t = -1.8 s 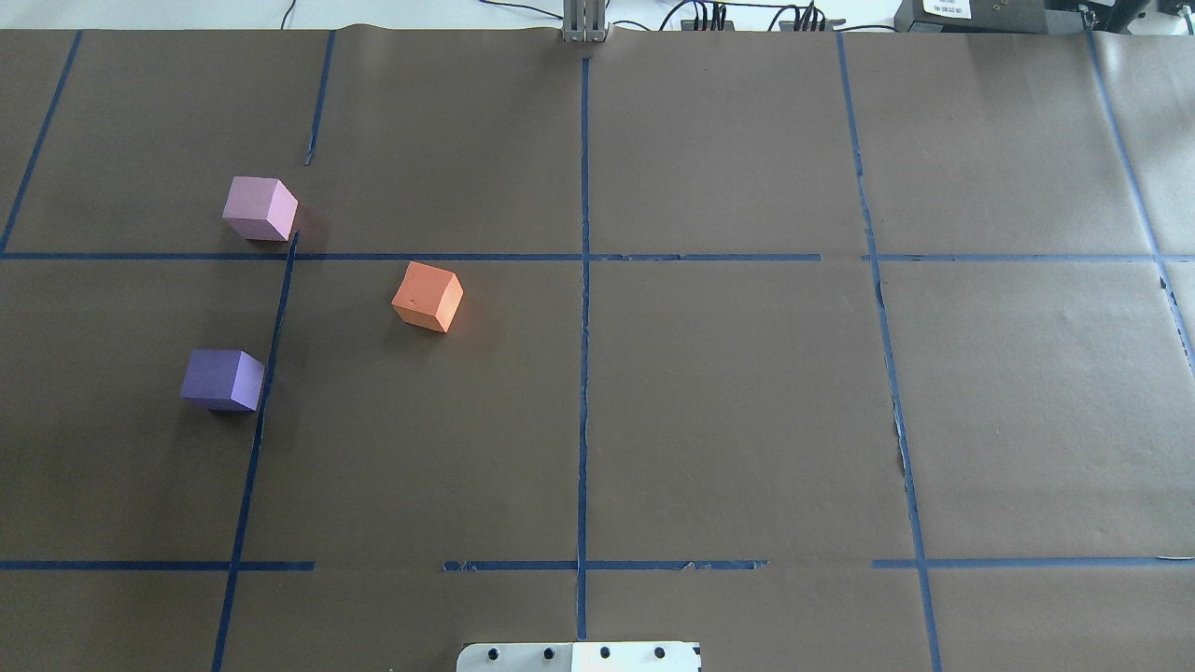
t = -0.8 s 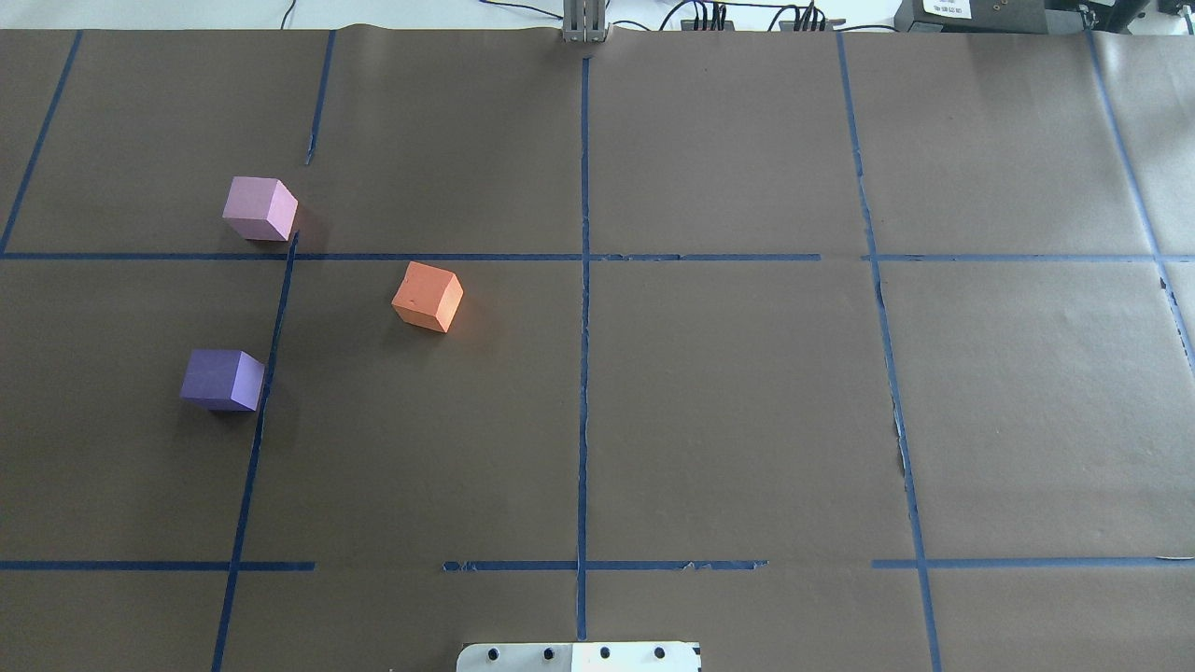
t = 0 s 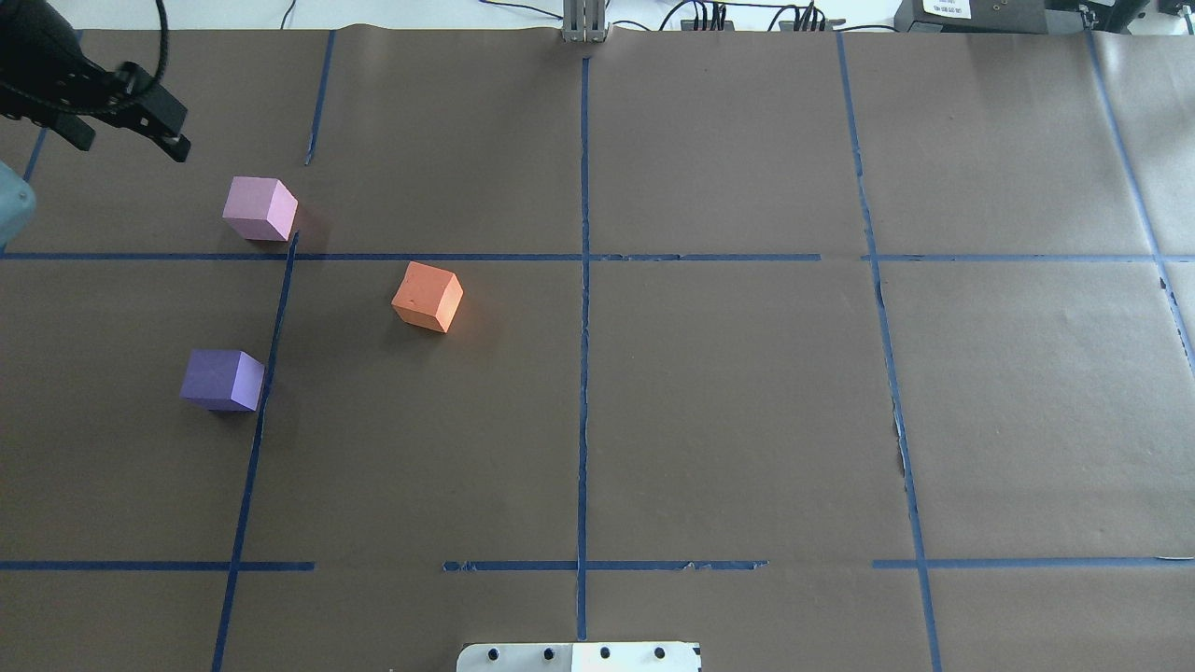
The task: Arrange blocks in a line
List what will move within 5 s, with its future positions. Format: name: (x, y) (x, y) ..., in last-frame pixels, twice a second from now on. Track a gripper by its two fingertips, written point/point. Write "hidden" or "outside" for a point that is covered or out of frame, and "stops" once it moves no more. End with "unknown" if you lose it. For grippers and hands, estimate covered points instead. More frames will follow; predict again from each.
orange block: (428, 297) (428, 297) (428, 297) (428, 297) (428, 297) (428, 297) (428, 297) (428, 294) (421, 282) (366, 265) (280, 258)
robot's left gripper: (94, 144)/(182, 156) (233, 209)/(309, 225) (319, 251)/(392, 262) (359, 278)/(429, 286) (382, 293)/(450, 299) (388, 296)/(455, 302) (397, 300)/(463, 305) (403, 301)/(459, 305) (408, 284)/(447, 287) (350, 264)/(390, 264) (262, 264)/(301, 263)

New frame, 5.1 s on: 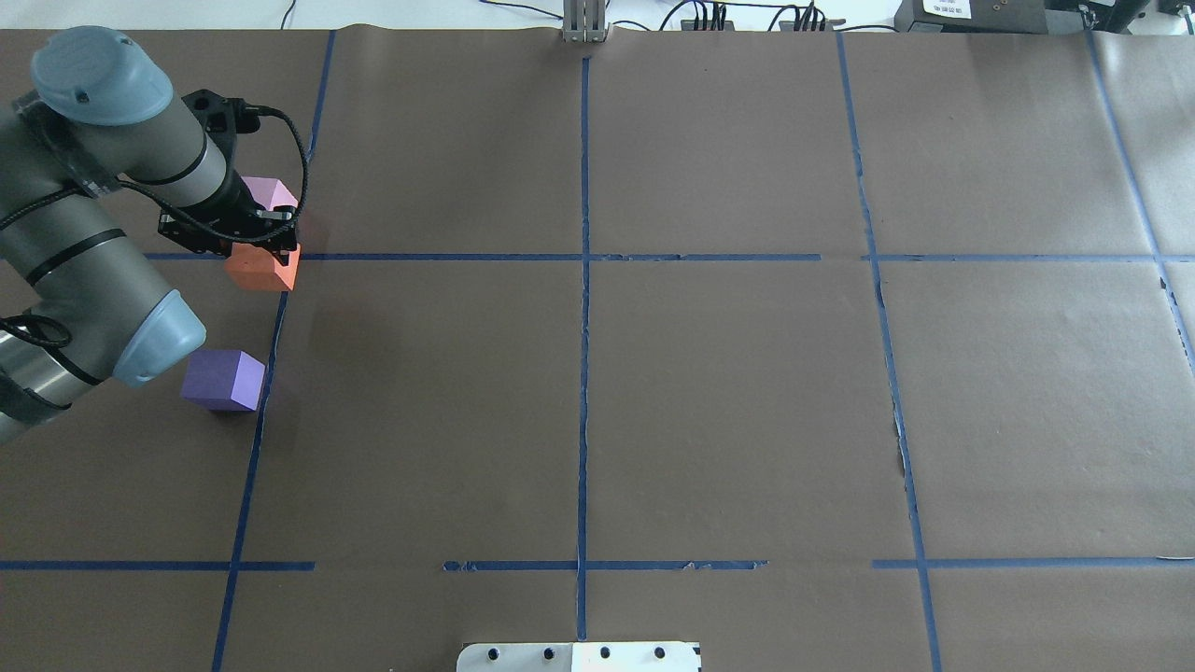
orange block: (263, 258) (246, 267) (233, 279) (232, 288) (235, 291) stops
robot's left gripper: (246, 264)/(286, 263) (213, 264)/(253, 265) (216, 287)/(255, 286) (213, 294)/(252, 293) (218, 299)/(255, 298) (210, 296)/(266, 295) (202, 287)/(272, 285) (143, 203)/(218, 206) outside/(16, 114) outside outside

